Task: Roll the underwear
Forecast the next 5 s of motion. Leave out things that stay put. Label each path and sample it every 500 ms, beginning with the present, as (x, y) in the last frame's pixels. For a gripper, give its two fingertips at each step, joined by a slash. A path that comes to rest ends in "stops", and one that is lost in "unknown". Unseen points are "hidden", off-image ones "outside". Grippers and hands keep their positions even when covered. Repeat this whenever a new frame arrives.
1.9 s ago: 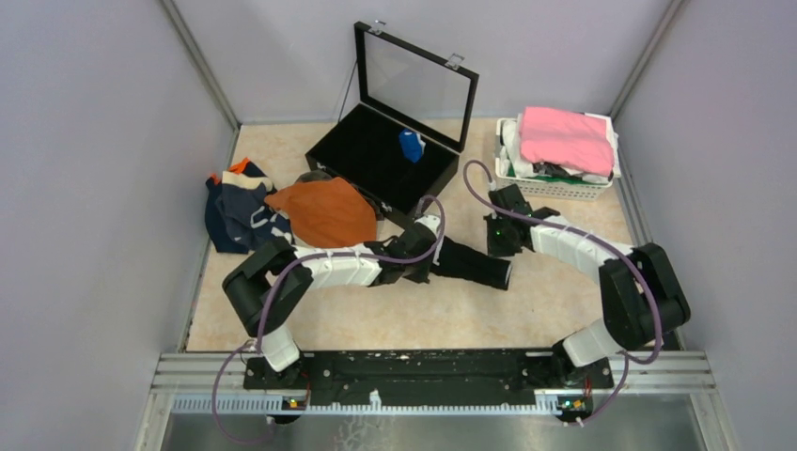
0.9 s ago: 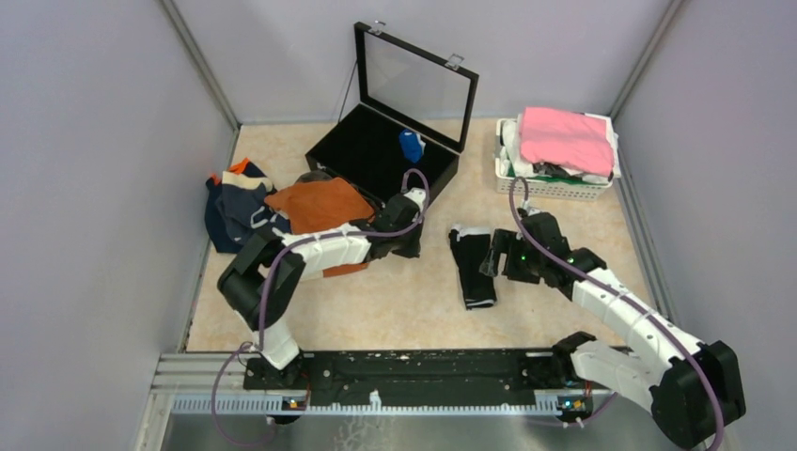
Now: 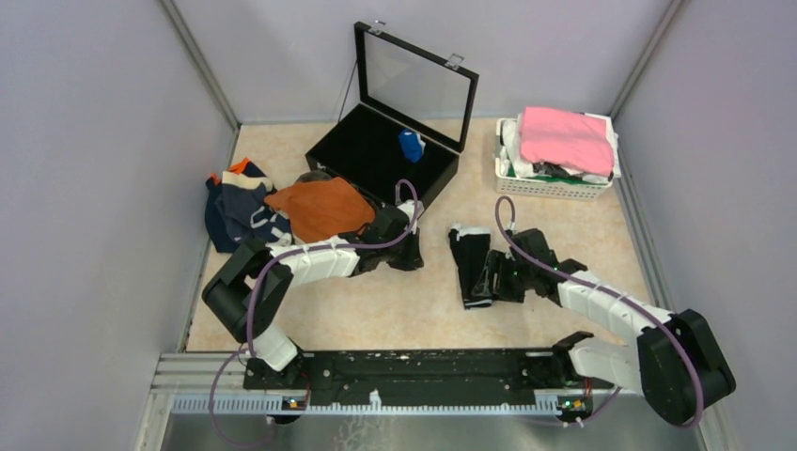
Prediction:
robot's left gripper: (422, 263)/(422, 264) (422, 264)/(423, 264) (426, 265)/(430, 266) (443, 284)/(456, 288) (439, 284)/(455, 288) (429, 277)/(449, 281) (402, 253)/(432, 256) (402, 256)/(431, 259) (425, 287)/(452, 290) (436, 291)/(454, 289) (439, 293)/(447, 292)
robot's right gripper: (474, 293)/(491, 297) (480, 300)/(483, 301) (478, 293)/(491, 298) (481, 292)/(495, 297) (469, 292)/(481, 296) (478, 276)/(497, 281) (459, 262)/(477, 267) (460, 265)/(479, 270) (477, 279)/(496, 285) stops

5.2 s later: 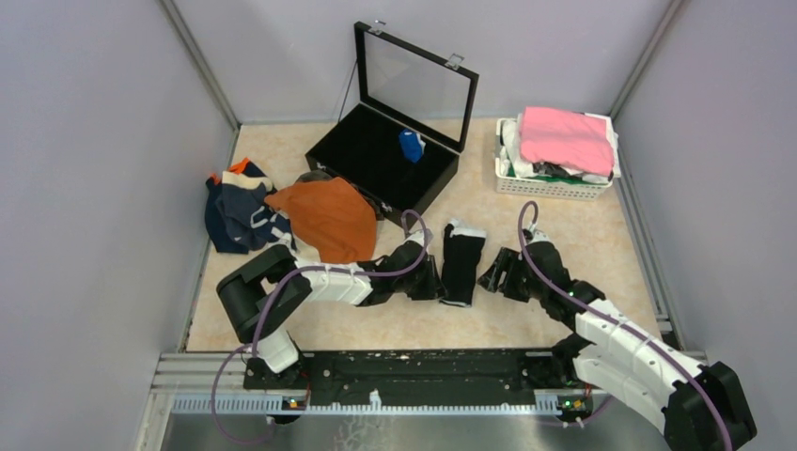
black underwear with white waistband: (461, 263) (456, 257) (430, 252) (436, 252) (441, 254) (445, 254) (444, 254) (443, 255) (446, 261) (448, 265) (450, 268)
robot's left gripper: (443, 293)/(446, 293) (433, 284)/(433, 284) (409, 281)/(409, 281) (413, 280)/(413, 280) (417, 280)/(417, 280) (420, 280)/(420, 280) (420, 280)/(420, 280) (408, 281)/(417, 284) (393, 258)/(408, 261) (437, 272)/(437, 272) (438, 279)/(438, 279)
robot's right gripper: (479, 281)/(498, 286) (474, 273)/(491, 275) (436, 280)/(449, 264) (447, 301)/(445, 280) (450, 299)/(443, 282) (442, 294)/(435, 279) (436, 289)/(432, 280) (434, 287)/(434, 286) (436, 288)/(436, 287) (440, 292)/(441, 290) (444, 290)/(445, 289)

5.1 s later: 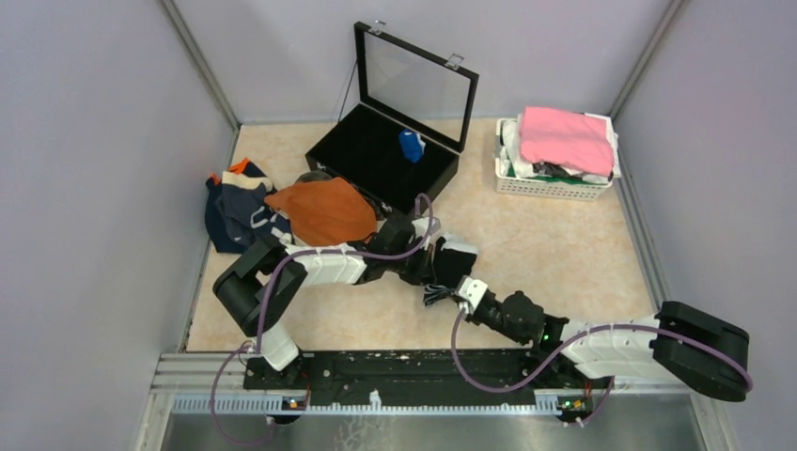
robot's left gripper: (436, 281)/(436, 281) (436, 283)/(436, 283) (435, 283)/(435, 283) (430, 266)/(430, 266) (442, 298)/(442, 298) (451, 290)/(451, 290) (443, 283)/(443, 283) stops
robot's right gripper: (448, 291)/(448, 290) (458, 301)/(459, 300) (460, 298)/(461, 298) (457, 293)/(458, 293) (456, 292)/(457, 292) (457, 293)/(458, 293) (457, 293)/(458, 293) (458, 293)/(463, 293) (464, 289)/(470, 289) (470, 290)/(475, 290) (458, 259)/(468, 250)

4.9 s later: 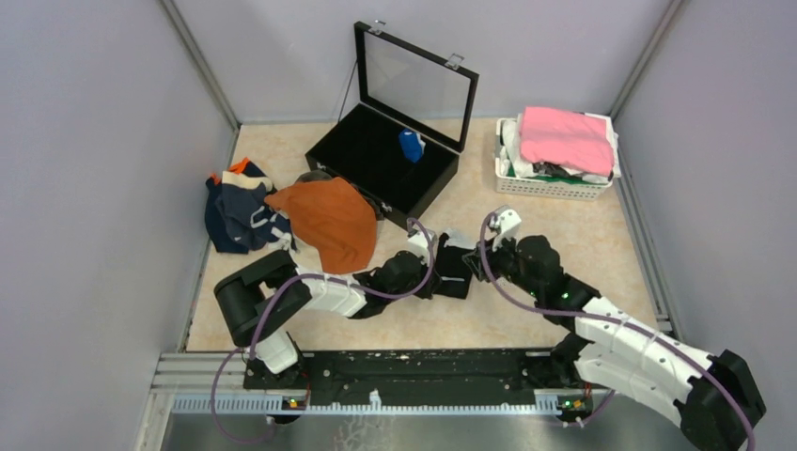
black underwear with white waistband: (455, 264) (456, 264) (457, 264) (457, 264) (455, 264) (441, 275) (432, 285) (428, 289) stops
robot's left gripper: (440, 279)/(440, 279) (440, 279)/(440, 279) (441, 278)/(441, 278) (441, 278)/(441, 278) (435, 277)/(435, 277) (403, 260)/(403, 260) (421, 289)/(421, 289) (422, 295)/(422, 295) (418, 302)/(418, 302) stops
robot's right gripper: (463, 256)/(473, 250) (448, 305)/(450, 288) (458, 301)/(456, 282) (458, 296)/(456, 283) (453, 290)/(453, 288) (441, 302)/(441, 300) (431, 314)/(431, 312) stops

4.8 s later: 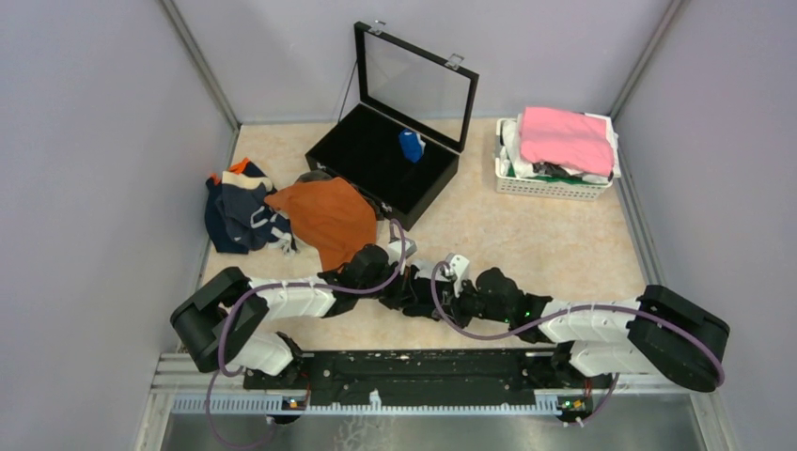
robot's left gripper: (417, 300)/(417, 300) (417, 297)/(417, 297) (411, 281)/(411, 281) (414, 280)/(414, 280) (413, 289)/(413, 289) (412, 289)/(412, 289) (413, 295)/(413, 295) (413, 297)/(413, 297) (406, 296)/(406, 296) stops
robot's right gripper: (433, 310)/(434, 308) (434, 305)/(435, 304) (427, 305)/(429, 304) (423, 303)/(424, 303) (424, 303)/(425, 302) (425, 302)/(426, 301) (425, 302)/(426, 301) (425, 302)/(427, 301) (427, 299)/(431, 297) (434, 296)/(438, 294) (445, 294)/(453, 290)

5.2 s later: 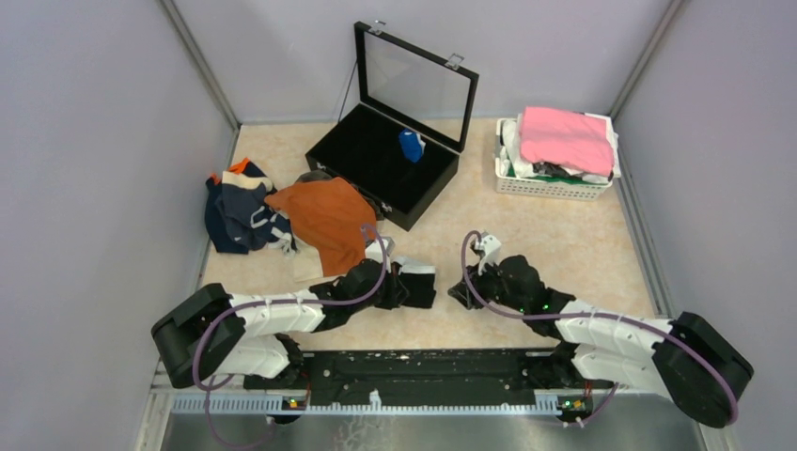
robot's left gripper: (407, 292)/(407, 292) (406, 291)/(406, 291) (406, 291)/(406, 291) (406, 291)/(406, 291) (407, 287)/(407, 287) (408, 285)/(408, 285) (403, 283)/(403, 283) (404, 279)/(404, 279) stops
robot's right gripper: (449, 289)/(456, 284) (434, 291)/(443, 286) (429, 297)/(438, 292) (426, 291)/(428, 290) (423, 285)/(424, 285) (424, 287)/(425, 286) (423, 286)/(430, 283) (429, 274)/(437, 265) (424, 287)/(427, 271) (421, 298)/(420, 279) (421, 283)/(420, 272)

